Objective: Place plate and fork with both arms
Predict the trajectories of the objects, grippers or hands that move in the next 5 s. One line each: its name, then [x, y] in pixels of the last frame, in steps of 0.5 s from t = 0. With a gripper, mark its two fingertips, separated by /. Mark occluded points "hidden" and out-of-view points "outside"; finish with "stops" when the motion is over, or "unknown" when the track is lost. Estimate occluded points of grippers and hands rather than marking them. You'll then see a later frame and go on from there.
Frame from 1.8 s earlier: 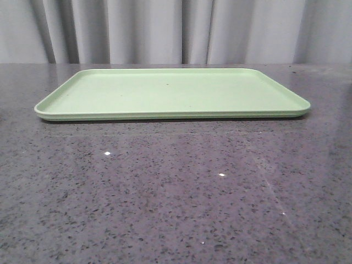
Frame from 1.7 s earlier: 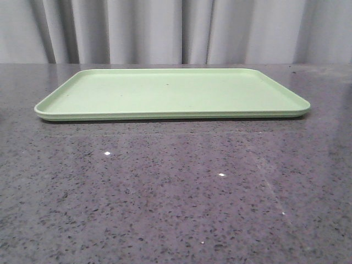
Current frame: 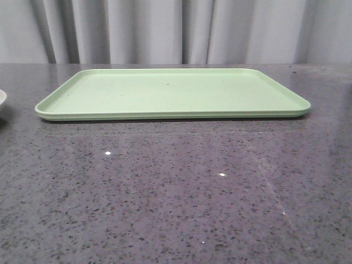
pale pink plate: [2, 99] [7, 64] [11, 34] [68, 40] [124, 46] [158, 56] [171, 68] [167, 81] [167, 84] stops
yellow plastic fork: hidden hidden hidden hidden [167, 47] [176, 55] [187, 67] [183, 80] [183, 83] stops
light blue spoon: hidden hidden hidden hidden [143, 46] [152, 54] [164, 66] [161, 79] [160, 82] stops
left gripper: outside outside outside outside [93, 52]/[98, 48] [104, 59]/[108, 56] [117, 72]/[122, 69] [114, 86]/[119, 83] [113, 89]/[118, 86] [106, 93]/[125, 84] [87, 58]/[121, 42]

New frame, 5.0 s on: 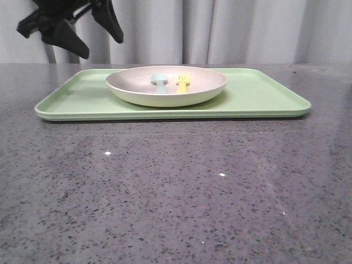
right gripper: outside outside outside outside outside outside outside [173, 52]/[198, 52] [172, 75]/[196, 74] [172, 84]/[196, 83] [172, 93]/[195, 91]

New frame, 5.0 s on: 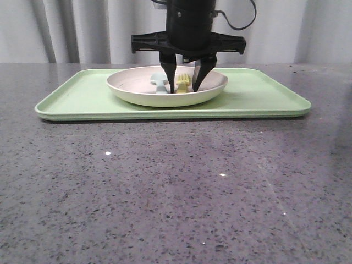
yellow plastic fork: [183, 85] [183, 85] [183, 85] [186, 78] [204, 53] [231, 47] [240, 65] [248, 83] [251, 90] [252, 93] [252, 94]
right gripper: [172, 93]/[195, 91] [174, 93]/[191, 91] [175, 93]/[188, 91] [178, 84]/[191, 82] [196, 56]/[209, 53] [222, 49]/[235, 45] [230, 66]/[243, 63] [239, 84]/[251, 81] [242, 91]/[254, 88] [240, 92]/[256, 89] [241, 81]/[260, 79]

